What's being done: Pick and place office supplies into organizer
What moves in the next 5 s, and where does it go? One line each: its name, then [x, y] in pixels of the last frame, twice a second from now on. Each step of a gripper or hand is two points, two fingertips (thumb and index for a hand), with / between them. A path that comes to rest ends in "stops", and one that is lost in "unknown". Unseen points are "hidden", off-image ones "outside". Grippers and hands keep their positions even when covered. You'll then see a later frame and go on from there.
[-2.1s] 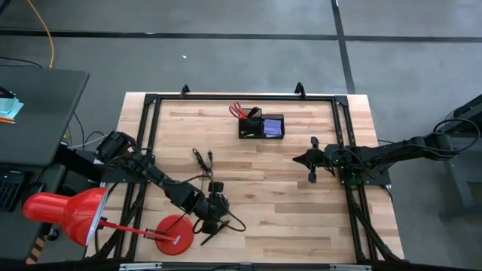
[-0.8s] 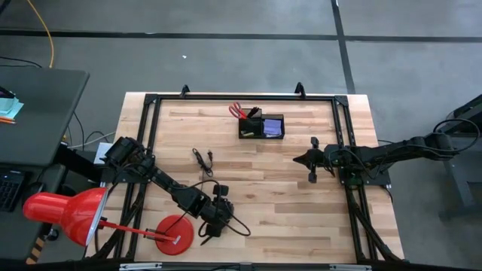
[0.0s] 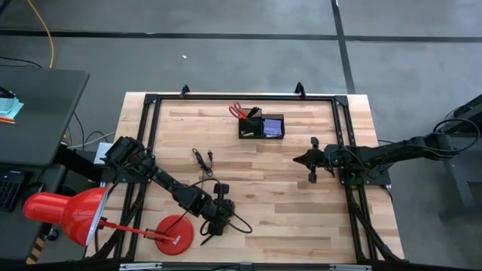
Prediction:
robot's left gripper: [231, 210]/[231, 210] [236, 198]/[236, 199] [250, 175]/[250, 175] [253, 141]/[253, 141] [252, 128]/[252, 128] [253, 130]/[253, 130] [253, 128]/[253, 128] [253, 135]/[253, 135] [251, 132]/[252, 134] [248, 127]/[249, 132] [232, 143]/[233, 147]

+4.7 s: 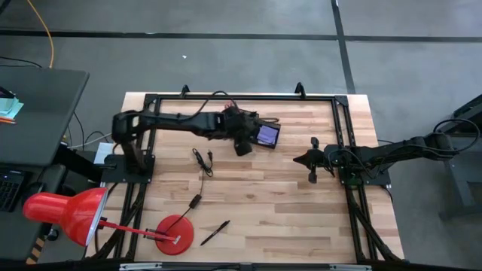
robot's left gripper: [245, 128]/[247, 132] [231, 157]/[233, 160] [223, 185]/[225, 188] [216, 207]/[218, 210] [217, 217]/[219, 220] [219, 225]/[220, 228] [216, 228]/[218, 231] [217, 227]/[219, 230] [218, 224]/[220, 227] [222, 217]/[224, 221] [225, 215]/[227, 218]

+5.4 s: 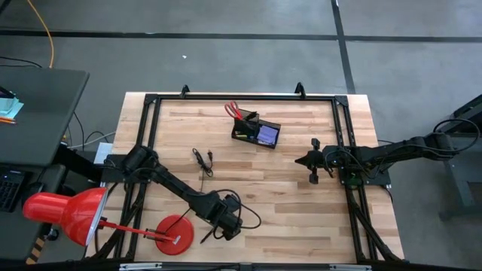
black pen: [215, 231] [214, 229] [214, 228] [214, 225] [220, 218] hidden [242, 198] [247, 165] [242, 142] hidden [250, 107]
robot's left gripper: [226, 214]/[228, 217] [226, 214]/[228, 217] [226, 215]/[227, 216] [231, 211]/[231, 211] [237, 200]/[237, 200] [244, 182]/[244, 182] [256, 160]/[256, 160] [282, 152]/[282, 152] [272, 132]/[272, 132] [260, 112]/[260, 112] [253, 94]/[253, 94]

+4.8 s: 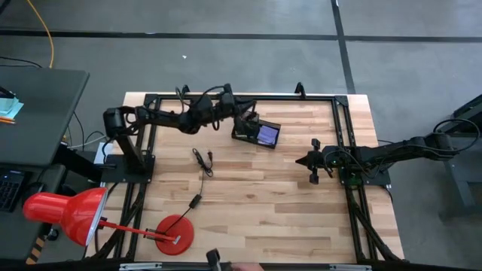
hand on the right: [236, 269]/[230, 266] [230, 269]/[224, 252] [235, 265]/[229, 248] [235, 266]/[228, 247] outside outside outside outside outside outside outside
robot's left gripper: [256, 101]/[256, 101] [251, 92]/[251, 92] [254, 96]/[254, 96] [254, 96]/[254, 97] [254, 96]/[255, 98] [258, 101]/[258, 103] [253, 123]/[253, 123] [230, 145]/[230, 145] [213, 163]/[213, 164] [208, 175]/[208, 175] [205, 175]/[205, 175]

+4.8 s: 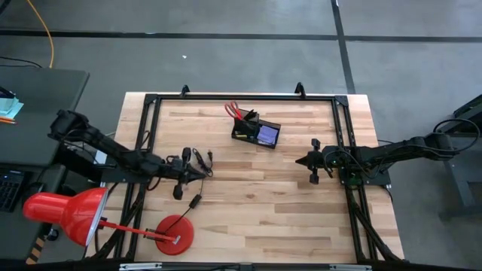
robot's left gripper: [206, 176]/[206, 176] [201, 173]/[201, 173] [195, 168]/[195, 168] [191, 166]/[191, 166] [187, 164]/[187, 164] stops

